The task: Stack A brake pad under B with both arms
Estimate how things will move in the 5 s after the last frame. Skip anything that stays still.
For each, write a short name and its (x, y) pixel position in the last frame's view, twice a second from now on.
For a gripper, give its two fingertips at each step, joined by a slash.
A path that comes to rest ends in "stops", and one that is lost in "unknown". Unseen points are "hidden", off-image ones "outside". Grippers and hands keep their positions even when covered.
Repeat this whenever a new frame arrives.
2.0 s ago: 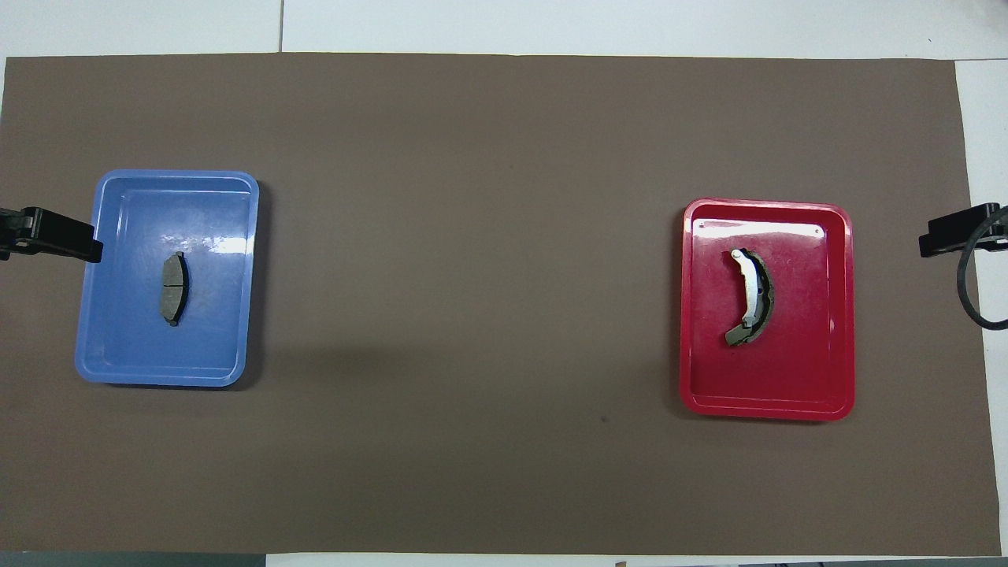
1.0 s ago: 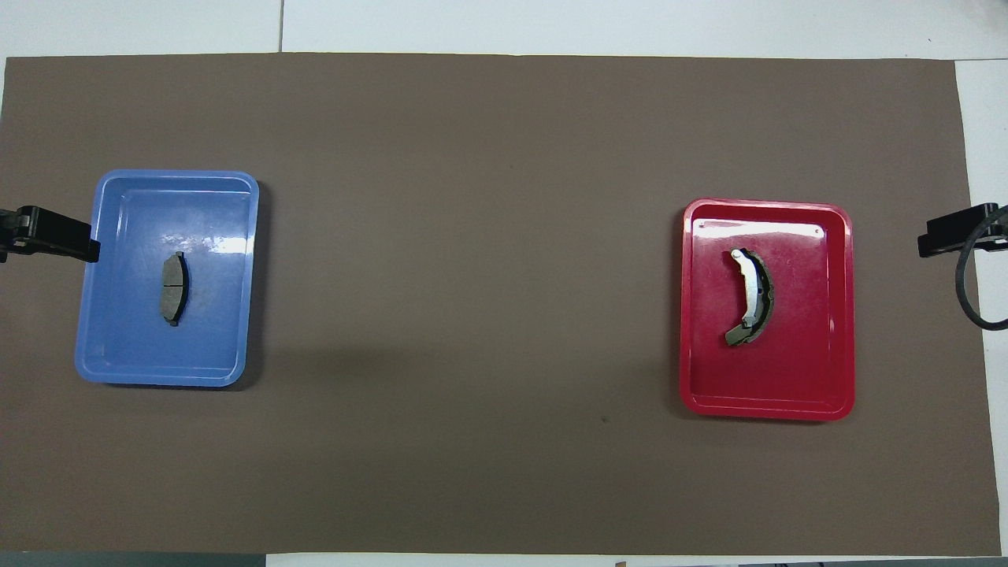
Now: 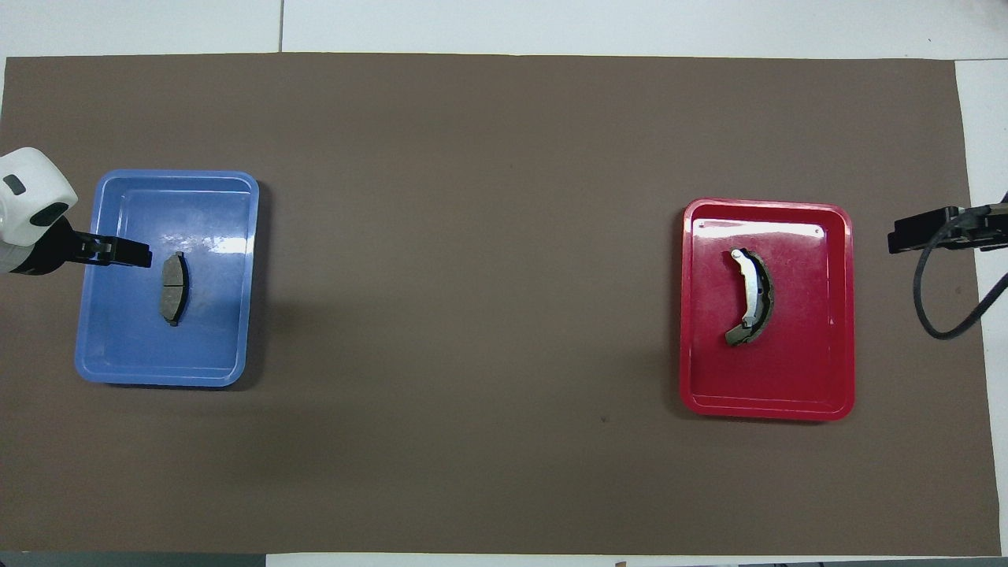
small dark grey brake pad: (173, 288) (173, 288) (173, 288) (173, 288) (154, 272) (224, 257) (368, 283) (426, 295) (450, 301) stops
curved silver and black brake shoe: (751, 296) (751, 296) (751, 296) (751, 296) (751, 296) (751, 296) (757, 287) (768, 262) (750, 248) (697, 241) (594, 246)
robot's left gripper: (140, 256)/(75, 251) (178, 266)/(126, 264) (189, 284)/(141, 283) (179, 290)/(157, 289) (163, 276)/(139, 275) (231, 258)/(206, 257) (378, 278)/(354, 278) (456, 302)/(433, 302) (465, 300)/(431, 299) (390, 259)/(331, 265) (211, 263)/(143, 266)
robot's right gripper: (987, 240)/(900, 243) (818, 263)/(751, 264) (785, 274)/(727, 274) (789, 283)/(735, 284) (783, 291)/(737, 292) (774, 292)/(745, 294) (776, 284)/(750, 286) (796, 252)/(769, 254) (790, 248)/(762, 249) (760, 243)/(733, 245) (589, 250)/(560, 252)

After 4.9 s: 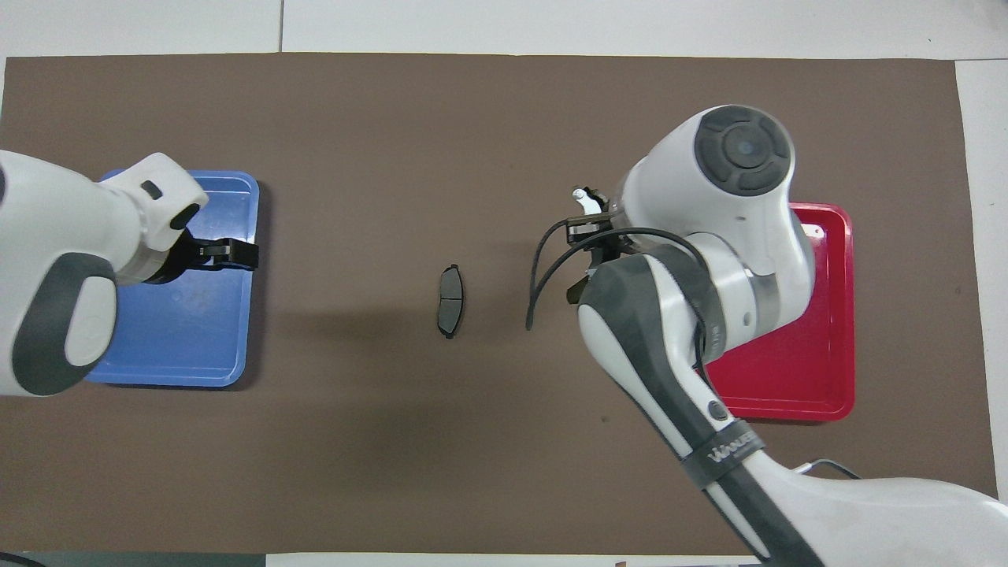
curved silver and black brake shoe: (594, 246) hidden hidden hidden hidden hidden hidden hidden (452, 307) stops
robot's left gripper: (245, 260)/(179, 262) (76, 263)/outside (40, 266)/outside (43, 271)/outside (49, 273)/outside stops
robot's right gripper: (620, 240)/(591, 243) (472, 286)/(446, 288) (471, 286)/(446, 287) (475, 286)/(450, 287) (478, 296)/(454, 297) (478, 302)/(453, 303) (477, 303)/(451, 305) (487, 293)/(431, 296) (622, 220)/(556, 216) (907, 223)/(828, 222) (968, 244)/(883, 242)

